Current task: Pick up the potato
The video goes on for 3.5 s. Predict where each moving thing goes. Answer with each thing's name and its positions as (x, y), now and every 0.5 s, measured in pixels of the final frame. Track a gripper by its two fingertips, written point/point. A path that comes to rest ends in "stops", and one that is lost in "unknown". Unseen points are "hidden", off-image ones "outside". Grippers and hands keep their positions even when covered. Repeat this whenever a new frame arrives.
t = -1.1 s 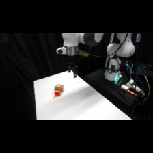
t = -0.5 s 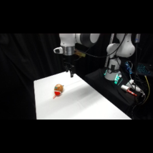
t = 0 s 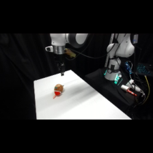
brown plush potato with red hat: (59, 90) (59, 90) (59, 90) (59, 90) (59, 91) (59, 90) (56, 85) (55, 81)
black robot gripper: (62, 76)/(60, 71) (57, 80)/(55, 75) (58, 88)/(57, 82) (60, 92)/(59, 87) (61, 93)/(60, 89) (60, 92)/(60, 90) (58, 87)/(58, 85) (57, 83)/(57, 81)

